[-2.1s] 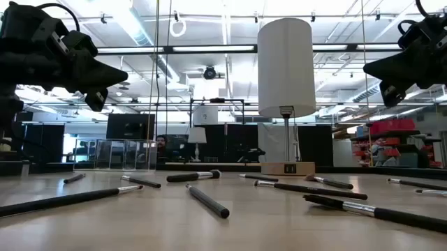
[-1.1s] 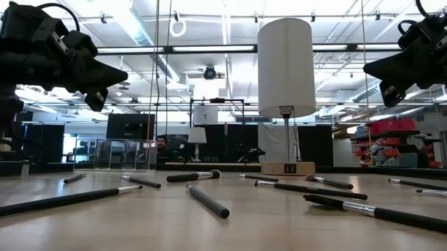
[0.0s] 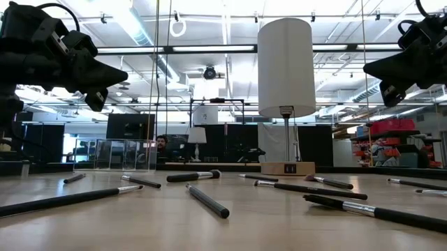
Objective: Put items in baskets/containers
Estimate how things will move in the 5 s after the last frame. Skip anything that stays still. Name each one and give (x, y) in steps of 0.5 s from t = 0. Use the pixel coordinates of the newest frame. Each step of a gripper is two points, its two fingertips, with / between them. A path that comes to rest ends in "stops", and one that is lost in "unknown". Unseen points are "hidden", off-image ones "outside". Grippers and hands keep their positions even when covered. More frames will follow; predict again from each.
robot's left gripper: (127, 80)/(127, 80) (127, 80)/(127, 80) (127, 79)/(127, 79) (135, 71)/(135, 70) (151, 95)/(151, 95) (170, 66)/(170, 66) (156, 87)/(156, 87) outside/(1, 113) outside outside outside

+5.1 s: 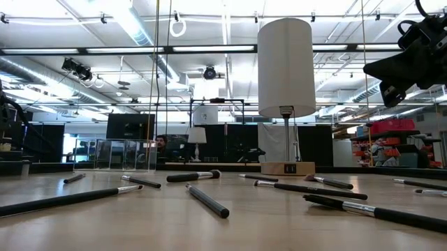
robot's left gripper: outside outside outside outside outside outside/(18, 194) outside outside outside (7, 178)/(7, 178) outside

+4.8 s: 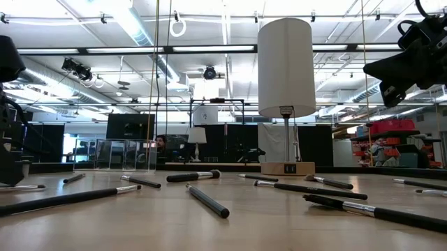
thin black makeup brush: (15, 188) (15, 188) (15, 188) (17, 188) (23, 183) (50, 154) (101, 122) (136, 84) (194, 59) (211, 52) (217, 49)
robot's left gripper: (9, 176)/(11, 176) outside outside outside (15, 176)/(15, 176) (82, 142)/(82, 141) (142, 111)/(142, 110) (178, 72)/(178, 71) (230, 54)/(231, 53) (243, 47)/(244, 47) (244, 42)/(245, 42)
robot's right gripper: (366, 69)/(365, 69) (366, 69)/(365, 69) (366, 69)/(365, 69) (366, 69)/(365, 69) (366, 69)/(365, 69) (366, 69)/(365, 69) (366, 69)/(365, 69) (375, 17)/(375, 18) (357, 53)/(348, 64) (303, 32)/(290, 56) (259, 12)/(254, 33)

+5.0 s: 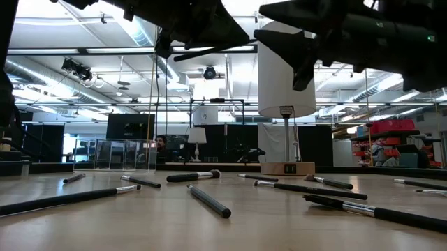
thin black makeup brush: (217, 49) (218, 51) (218, 49) (222, 52) (235, 61) (254, 74) (263, 83) (264, 85) (257, 78) (187, 72) (134, 74)
robot's left gripper: (244, 42)/(245, 42) (243, 42)/(244, 41) (243, 41)/(244, 41) (243, 42)/(245, 40) (245, 43)/(254, 37) (253, 71)/(268, 62) (263, 79)/(271, 74) (270, 74)/(272, 73) (267, 68)/(267, 68) (192, 56)/(193, 55) (133, 72)/(134, 72)
robot's right gripper: (259, 12)/(254, 33) (252, 30)/(250, 42) (251, 32)/(247, 54) (251, 29)/(249, 40) (253, 38)/(253, 38) (262, 43)/(262, 43) (264, 41)/(264, 41) (264, 40)/(263, 41) (270, 39)/(269, 42) (311, 45)/(305, 51) (327, 79)/(322, 88)

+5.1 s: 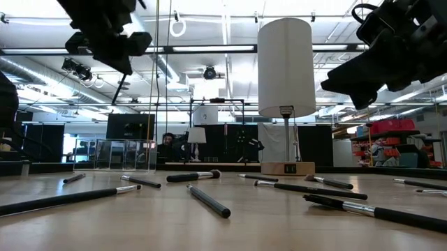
thin black makeup brush: (125, 75) (117, 112) (117, 125) (114, 146) (113, 150) stops
robot's left gripper: (129, 74)/(130, 74) (121, 109)/(121, 109) (125, 119)/(127, 119) (116, 138)/(118, 138) (114, 140)/(122, 138) (142, 108)/(151, 105) (182, 77)/(185, 73) (168, 96)/(168, 96) (145, 106)/(145, 106) (72, 131)/(73, 131) (76, 143)/(97, 132)
robot's right gripper: (326, 76)/(321, 84) (326, 67)/(320, 76) (325, 64)/(319, 73) (324, 65)/(319, 74) (324, 66)/(318, 74) (324, 66)/(318, 75) (325, 75)/(320, 83) (326, 78)/(320, 85) (320, 78)/(315, 84) (322, 86)/(316, 91) (322, 87)/(317, 91)

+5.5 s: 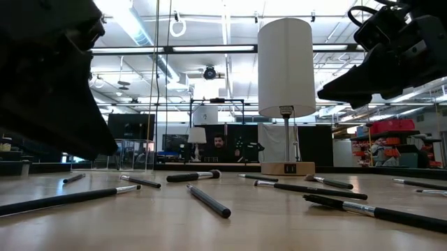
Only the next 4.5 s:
black brush with silver ferrule: (64, 200) (66, 199) (70, 197) (75, 195) (81, 187) (110, 148) (187, 111) (235, 60) (245, 50) (246, 52)
robot's left gripper: (95, 154)/(111, 148) (94, 208)/(107, 213) (67, 220)/(70, 224) (69, 220)/(70, 220) (80, 192)/(81, 192) (154, 137)/(155, 137) (216, 100)/(217, 99) (262, 50)/(264, 50) (264, 46)/(266, 45) (267, 50)/(270, 49)
robot's right gripper: (322, 89)/(317, 94) (323, 92)/(319, 97) (324, 92)/(319, 97) (324, 93)/(319, 97) (323, 91)/(318, 96) (323, 91)/(318, 97) (314, 107)/(305, 116) (280, 72)/(267, 89) (277, 57)/(268, 74) (283, 48)/(271, 64)

